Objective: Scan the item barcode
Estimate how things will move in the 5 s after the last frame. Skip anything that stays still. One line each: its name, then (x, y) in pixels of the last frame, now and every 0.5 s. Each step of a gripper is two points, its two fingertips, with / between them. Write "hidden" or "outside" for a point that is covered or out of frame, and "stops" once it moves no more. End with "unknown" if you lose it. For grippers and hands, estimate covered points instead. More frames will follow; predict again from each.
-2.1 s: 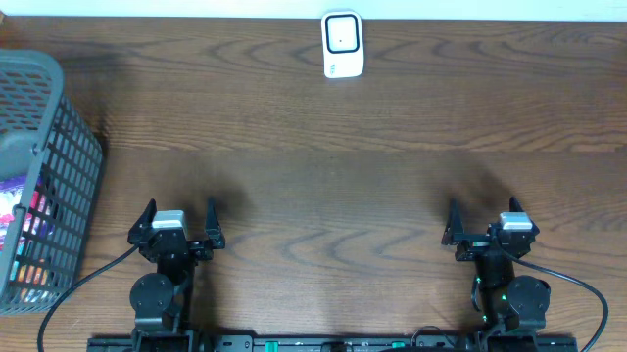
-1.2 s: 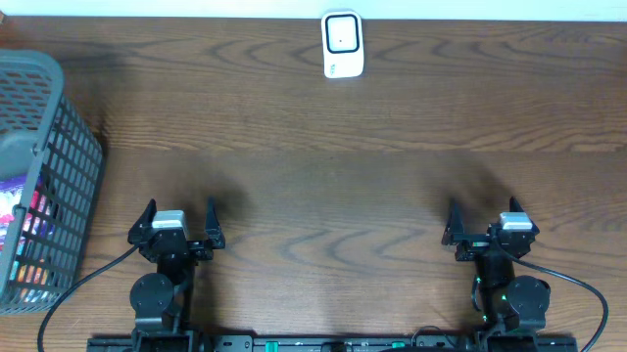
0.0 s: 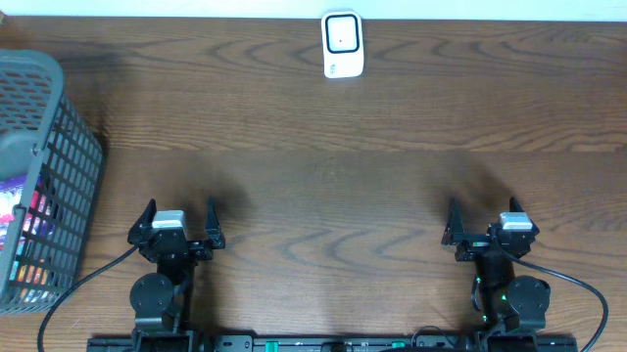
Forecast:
robot's left gripper: (155, 201)/(209, 199) (205, 200)/(246, 209) (169, 183)/(212, 213) (33, 57)/(106, 31) outside/(60, 17) outside outside outside (13, 239)/(21, 209) (17, 213)/(18, 210) outside

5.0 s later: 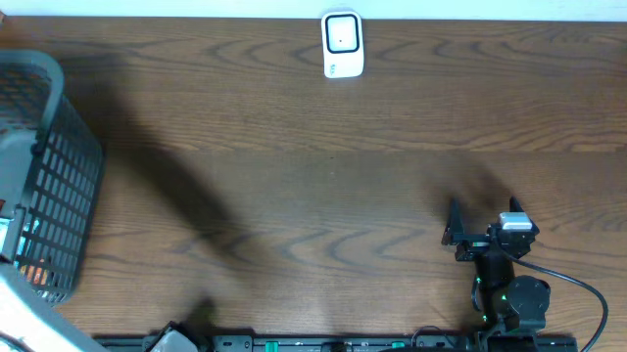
red and purple packet: hidden (185, 66) (314, 141) (338, 166) stops
teal packet: (12, 242) (12, 242) (12, 242) (12, 242) (12, 242) (12, 242) (12, 242) hidden hidden hidden (14, 177)
robot's left gripper: outside (215, 86)/(219, 85) (314, 150)/(317, 151) (296, 142)/(332, 146) (44, 59)/(92, 34) outside outside/(1, 200) (14, 258)/(37, 223) (19, 242)/(26, 233) (30, 229)/(31, 228) outside

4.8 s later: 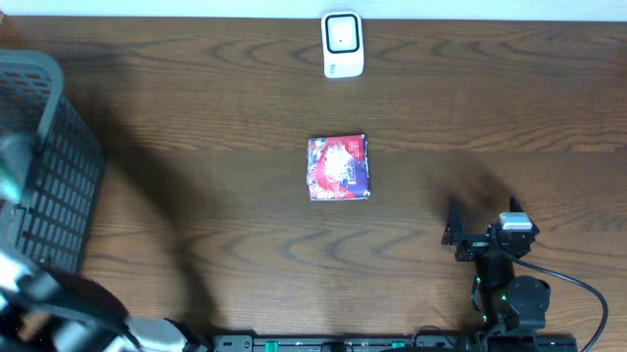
teal packet: (3, 179) (31, 173) (54, 168) (54, 170) (54, 176) (54, 179) hidden (299, 73) (360, 134) (384, 167) (385, 169)
robot's left gripper: outside outside outside/(3, 144) (21, 180)/(52, 156) (54, 172)/(72, 161) (50, 176)/(53, 173) outside (228, 45)/(231, 44) (371, 135)/(375, 135) (374, 157)/(394, 160) (344, 115)/(370, 114)

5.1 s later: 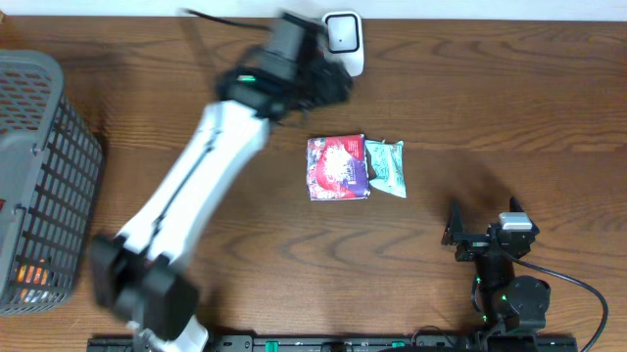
small orange pack: (32, 281) hidden (32, 281) hidden hidden hidden hidden hidden hidden (279, 69) (334, 112)
robot's left gripper: (322, 82)/(349, 79) (41, 95)/(71, 69) outside outside (2, 301)/(22, 270) (23, 291)/(47, 260) (41, 283)/(43, 280) (10, 242)/(11, 240) outside (257, 64)/(258, 64) (373, 136)/(375, 137)

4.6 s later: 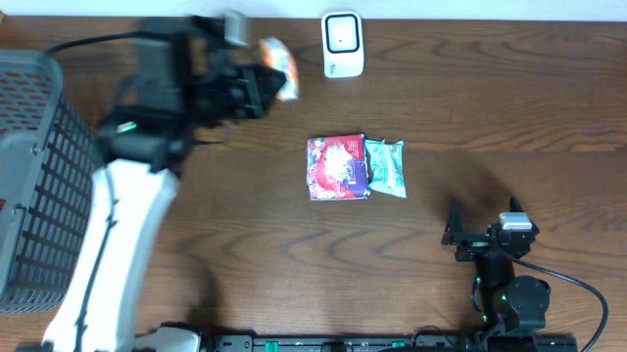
small orange pack: (279, 69) (347, 123) (399, 159) (416, 166) stops
robot's left gripper: (287, 79)/(289, 79) (379, 147)/(380, 147) (359, 147)/(389, 150) (219, 34)/(255, 25) outside outside outside outside/(1, 227) outside outside outside

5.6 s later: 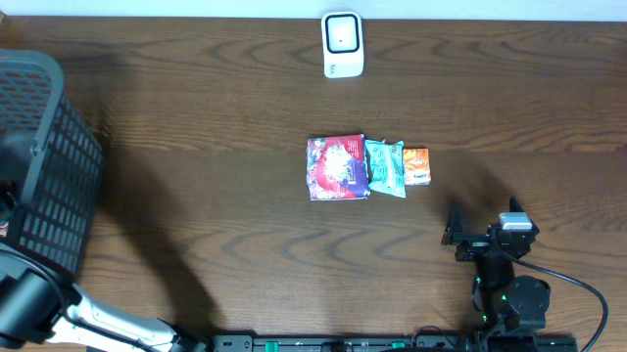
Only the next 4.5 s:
red-brown candy bar: (4, 213) (2, 212) (4, 130) (89, 69) (241, 100) (283, 151) (286, 161) stops
robot's left gripper: outside/(17, 207) (6, 223)/(10, 222) outside (95, 5)/(96, 4) (267, 113)/(268, 112) (278, 147)/(284, 145) (251, 142)/(282, 136) (171, 170)/(220, 152) stops
robot's right gripper: (453, 200)/(507, 199) (453, 200)/(507, 199) (453, 200)/(507, 199) (453, 200)/(507, 199) (453, 200)/(507, 199) (453, 200)/(507, 199) (453, 200)/(507, 199) (453, 200)/(507, 199) (425, 214)/(458, 191) (445, 184)/(495, 174)

